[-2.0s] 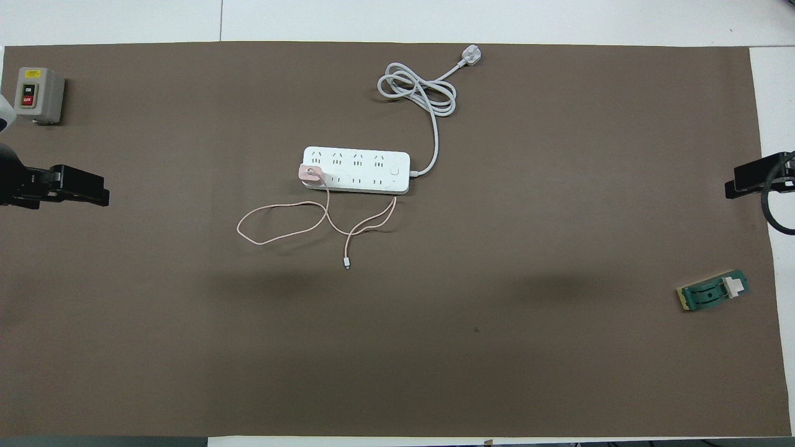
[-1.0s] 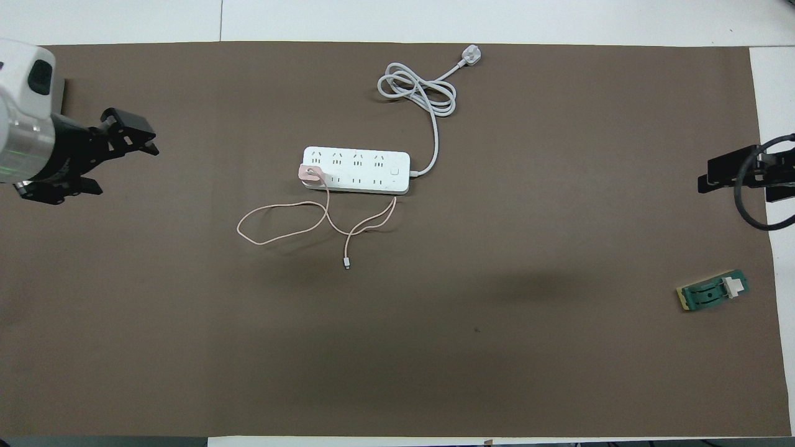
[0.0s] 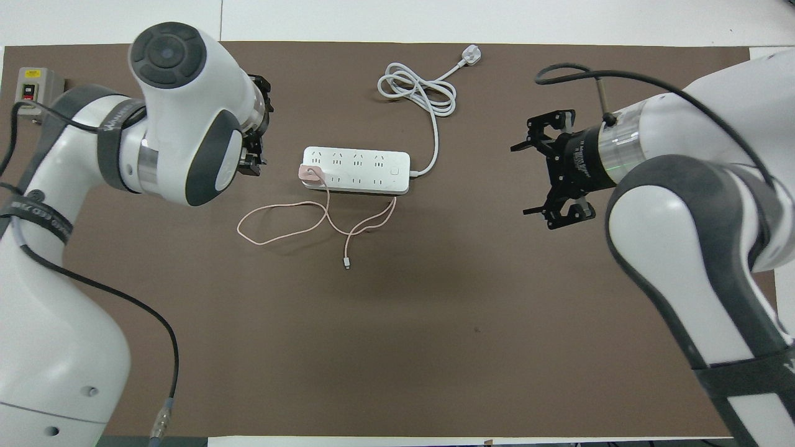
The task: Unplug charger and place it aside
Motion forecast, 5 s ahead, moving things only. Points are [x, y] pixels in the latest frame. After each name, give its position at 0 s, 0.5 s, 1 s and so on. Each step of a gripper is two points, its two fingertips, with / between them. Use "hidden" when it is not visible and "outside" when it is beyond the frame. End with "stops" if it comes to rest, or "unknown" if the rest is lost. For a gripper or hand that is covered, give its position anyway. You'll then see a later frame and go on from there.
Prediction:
robot's left gripper: [268, 111]/[262, 159] [285, 120]/[284, 165] [302, 131]/[301, 175] [304, 137]/[302, 181] [308, 143]/[307, 186] [312, 149]/[311, 184] [316, 166]/[315, 181] stops
robot's right gripper: [524, 208]/[513, 152] [455, 221]/[454, 170] [435, 197]/[434, 151] [409, 180]/[409, 134] [390, 180]/[392, 136] [389, 187]/[391, 145] [371, 199]/[371, 157] [379, 193]/[379, 150] stops

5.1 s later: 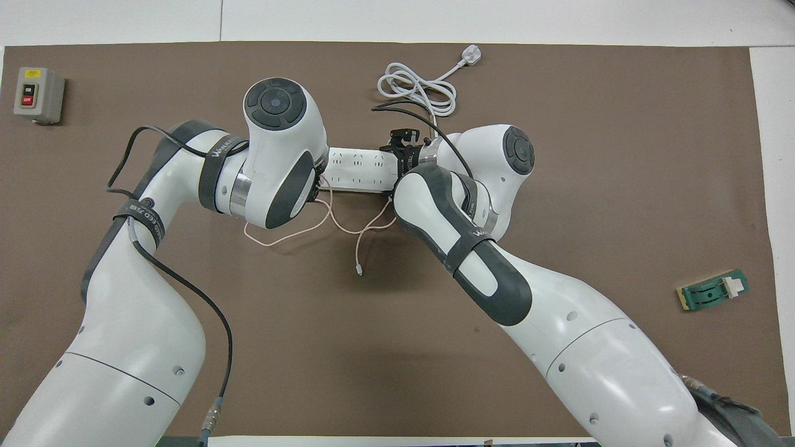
pink charger with cable: hidden hidden [252, 151] [187, 135] [65, 145] [62, 194] [112, 222] [140, 246] [137, 259] stops
robot's left gripper: [315, 166]/[314, 181] [315, 166]/[314, 181] [254, 143]/[249, 160] [198, 132]/[188, 147] [90, 146]/[73, 154] [62, 198]/[48, 202] [117, 220]/[104, 222] [147, 247]/[136, 249] [145, 256]/[127, 257] [128, 233]/[97, 235] [78, 182]/[28, 187]
robot's right gripper: [385, 191]/[384, 151] [385, 191]/[384, 151] [385, 191]/[384, 151] [385, 192]/[384, 150] [385, 190]/[382, 148] [414, 160]/[411, 111] [495, 180]/[493, 124] [587, 211]/[553, 167] [676, 202]/[621, 186] [680, 195]/[623, 181] [749, 192]/[685, 182]

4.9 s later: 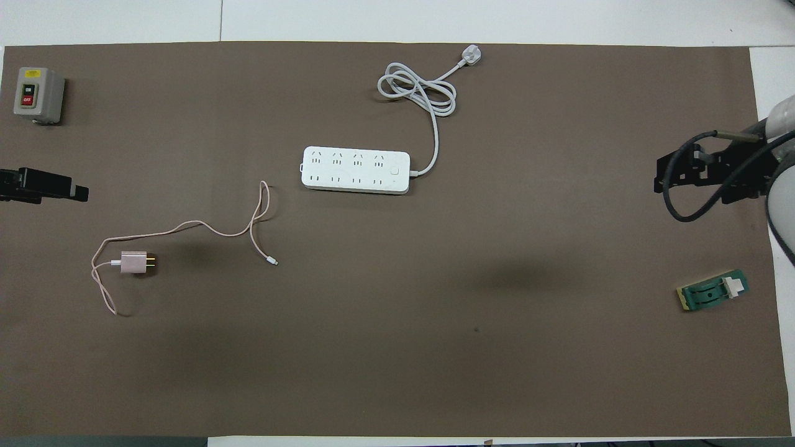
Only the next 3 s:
robot's left gripper: [82, 195]/[38, 198] [67, 170]/[7, 180] [49, 184]/outside [54, 194]/outside [63, 197]/outside [69, 202]/[1, 209] [85, 208]/[19, 213]
robot's right gripper: [721, 196]/[658, 186] outside/[748, 182] outside/[733, 182] outside/[737, 186] [794, 177]/[727, 174] [786, 173]/[718, 170] [785, 172]/[717, 170]

